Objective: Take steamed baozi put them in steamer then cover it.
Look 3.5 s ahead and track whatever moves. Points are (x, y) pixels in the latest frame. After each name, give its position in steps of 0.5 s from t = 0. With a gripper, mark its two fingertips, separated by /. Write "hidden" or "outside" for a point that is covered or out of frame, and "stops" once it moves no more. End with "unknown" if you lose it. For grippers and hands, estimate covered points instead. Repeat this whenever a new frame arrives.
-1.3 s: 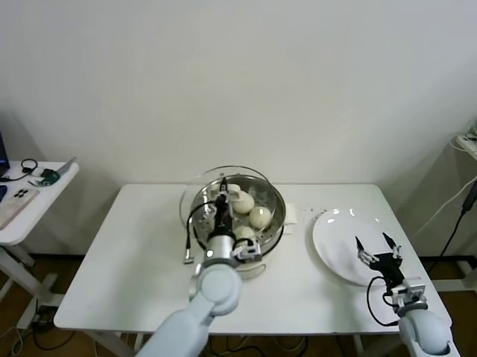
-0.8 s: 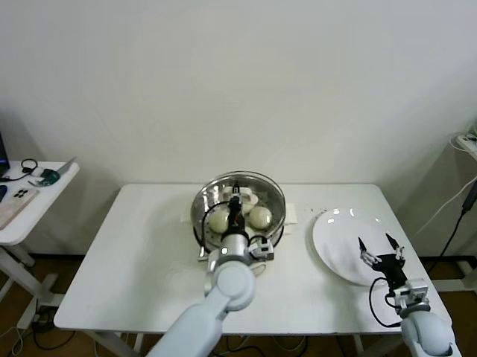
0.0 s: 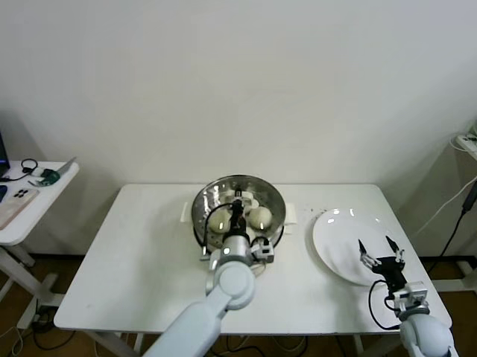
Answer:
robot's left gripper: (236, 188)/(236, 190) (235, 188)/(235, 190) (235, 184)/(236, 196) (226, 182)/(232, 204) (188, 184)/(203, 205) (112, 227)/(142, 239) (108, 250)/(141, 252) (103, 256)/(137, 256)

